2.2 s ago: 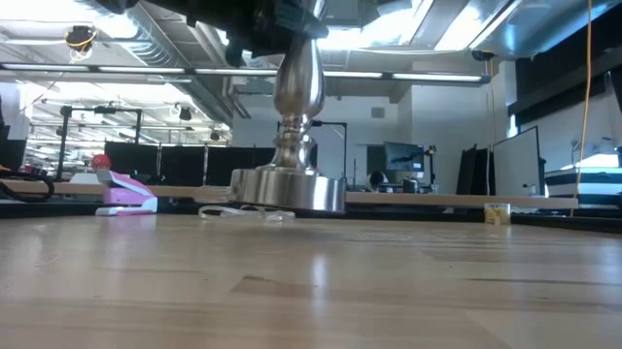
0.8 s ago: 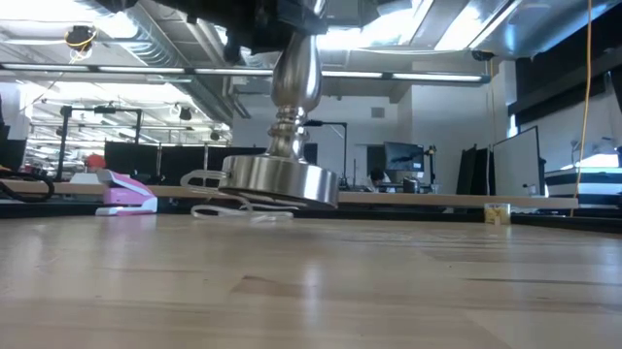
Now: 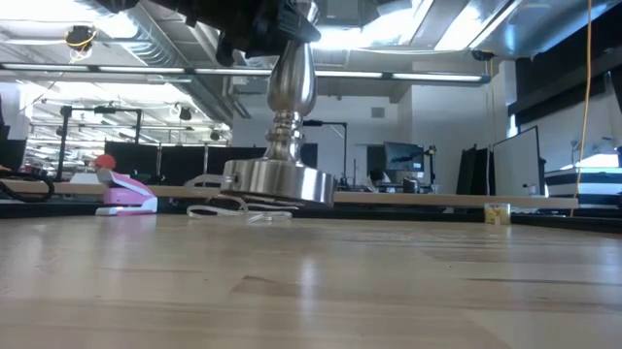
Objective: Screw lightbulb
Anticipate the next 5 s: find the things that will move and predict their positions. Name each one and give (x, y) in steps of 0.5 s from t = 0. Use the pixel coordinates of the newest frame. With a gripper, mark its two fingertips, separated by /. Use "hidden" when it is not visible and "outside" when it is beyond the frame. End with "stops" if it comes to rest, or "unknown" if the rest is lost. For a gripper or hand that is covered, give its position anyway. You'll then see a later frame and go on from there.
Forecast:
brushed metal lamp base: (289, 111) (297, 72) (303, 74) (275, 100) (264, 108) (264, 107) (310, 75) (312, 58) (289, 93) (270, 108) (270, 111)
robot's left gripper: (308, 46)/(318, 38) outside outside (295, 46)/(306, 40) (282, 52)/(294, 49) (283, 48)/(295, 44) outside outside (320, 29)/(328, 18) (289, 53)/(300, 48) (288, 53)/(299, 48)

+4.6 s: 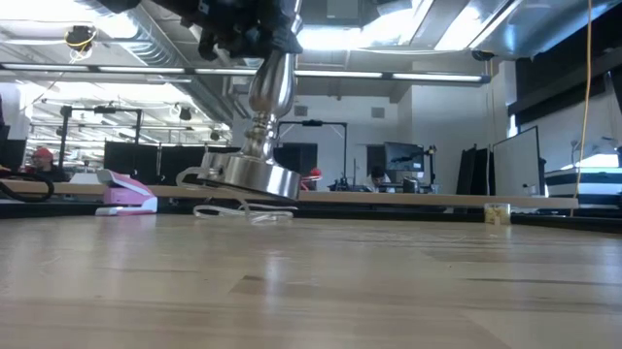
brushed metal lamp base: (266, 110) (270, 112) (297, 69) (288, 85) (269, 112) (257, 112) (263, 103) (294, 56) (290, 77) (262, 108) (251, 98)
robot's left gripper: (289, 53)/(300, 49) (289, 53)/(300, 49) outside outside (285, 56)/(296, 51) (279, 56)/(290, 53) (283, 55)/(295, 52) outside (340, 7)/outside (280, 49)/(291, 45) (271, 48)/(283, 44)

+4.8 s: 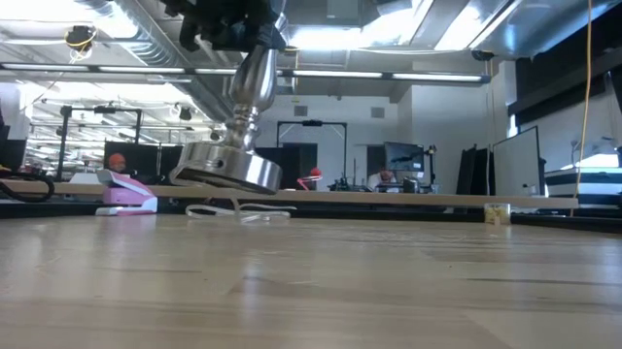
brushed metal lamp base: (246, 106) (259, 87) (271, 68) (284, 48) (266, 73) (248, 97) (240, 107) (255, 96) (256, 64) (252, 67) (237, 85)
robot's left gripper: (271, 48)/(283, 44) (271, 48)/(283, 45) (309, 23)/(317, 13) outside (314, 31)/(320, 19) (268, 49)/(279, 47) (267, 49)/(279, 47) (269, 44)/(279, 42) outside outside (276, 32)/(284, 23)

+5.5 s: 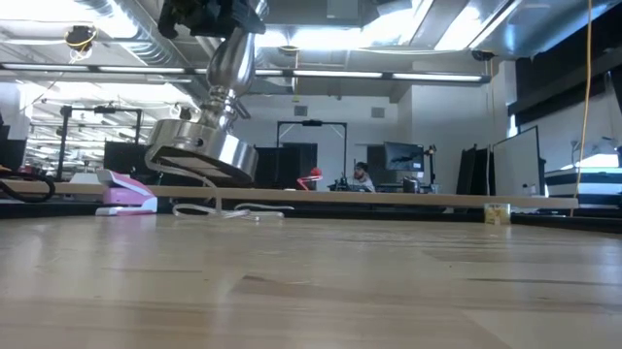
brushed metal lamp base: (224, 89) (224, 90) (240, 89) (225, 43) (224, 52) (219, 69) (214, 71) (219, 70) (214, 26) (227, 53) (238, 112)
robot's left gripper: (252, 35)/(263, 30) (252, 36)/(262, 31) (269, 25)/(277, 18) outside outside (250, 12)/(260, 5) (244, 14)/(255, 9) (246, 12)/(256, 7) outside outside (268, 54)/(274, 46)
robot's right gripper: outside outside outside outside outside outside outside outside outside outside (345, 18)/(339, 32)

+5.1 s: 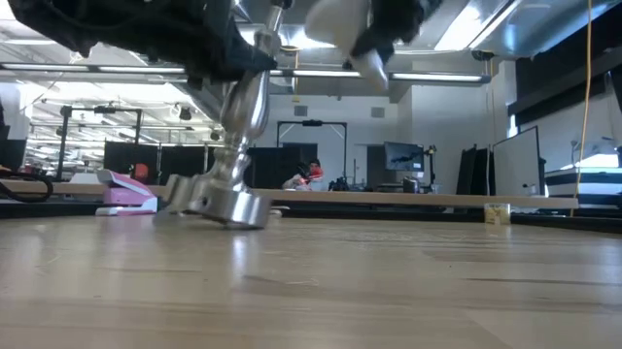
brushed metal lamp base: (239, 124) (220, 122) (202, 120) (183, 118) stops
white light bulb: (347, 33) (375, 89) (404, 145) (432, 201) (432, 201) (434, 199) (455, 196) (516, 196) (565, 198) (592, 199) (600, 199)
robot's left gripper: (269, 70)/(275, 64) (263, 94)/(272, 86) (224, 103)/(227, 85) (201, 83)/(199, 59) (158, 72)/(156, 44) (167, 45)/(158, 15) (157, 68)/(153, 59) (155, 76)/(152, 69) (158, 72)/(155, 65) (155, 80)/(152, 74) (157, 82)/(154, 77)
robot's right gripper: (351, 50)/(346, 61) (410, 165)/(404, 170) (456, 220)/(448, 220) (460, 230)/(443, 228) (463, 132)/(444, 145) (455, 42)/(437, 75) (463, 71)/(457, 108) (436, 81)/(445, 119) (483, 58)/(481, 62) (496, 83)/(490, 89) (483, 97)/(479, 103)

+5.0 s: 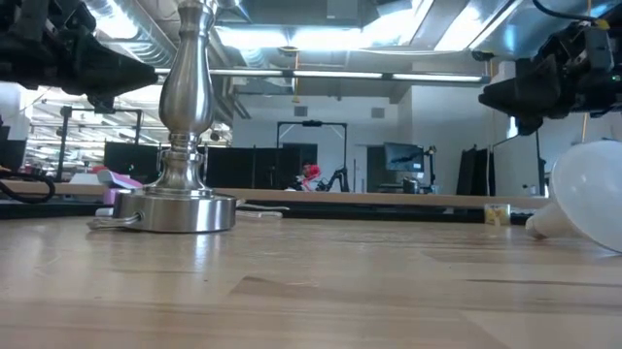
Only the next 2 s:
white light bulb: (600, 199) (578, 198) (556, 197) (528, 196) (475, 196)

